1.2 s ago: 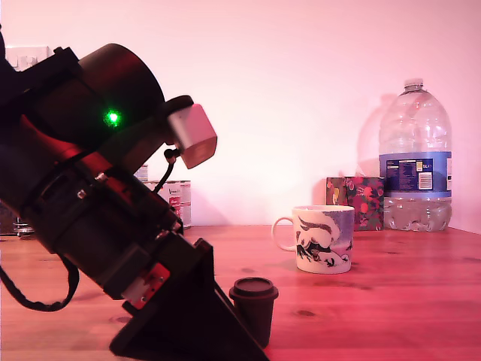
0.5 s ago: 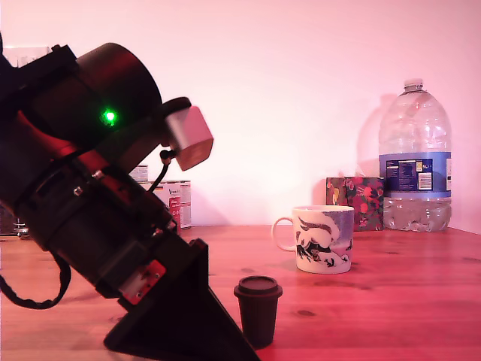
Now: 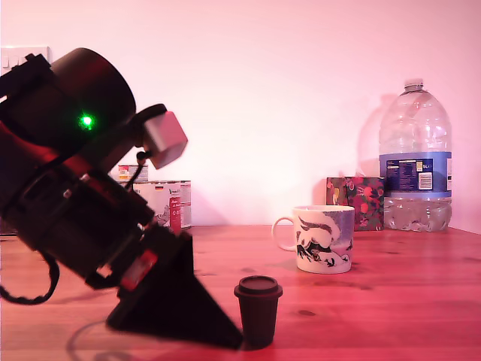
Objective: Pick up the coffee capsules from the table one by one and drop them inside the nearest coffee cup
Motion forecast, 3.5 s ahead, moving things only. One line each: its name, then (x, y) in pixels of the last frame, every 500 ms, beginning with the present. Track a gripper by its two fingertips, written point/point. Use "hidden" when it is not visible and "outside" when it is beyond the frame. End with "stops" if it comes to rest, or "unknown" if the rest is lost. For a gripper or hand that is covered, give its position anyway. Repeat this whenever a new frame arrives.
small dark cup-shaped coffee capsule: (258, 311) (258, 311) (258, 311) (258, 311) (260, 308) (261, 279) (255, 218) (251, 181)
gripper: (227, 321)/(247, 337) (235, 304)/(258, 313) (242, 322)/(272, 337) (257, 322)/(288, 337) (263, 331)/(276, 337) (269, 316)/(279, 321) (253, 235)/(264, 237) (269, 158)/(280, 156)

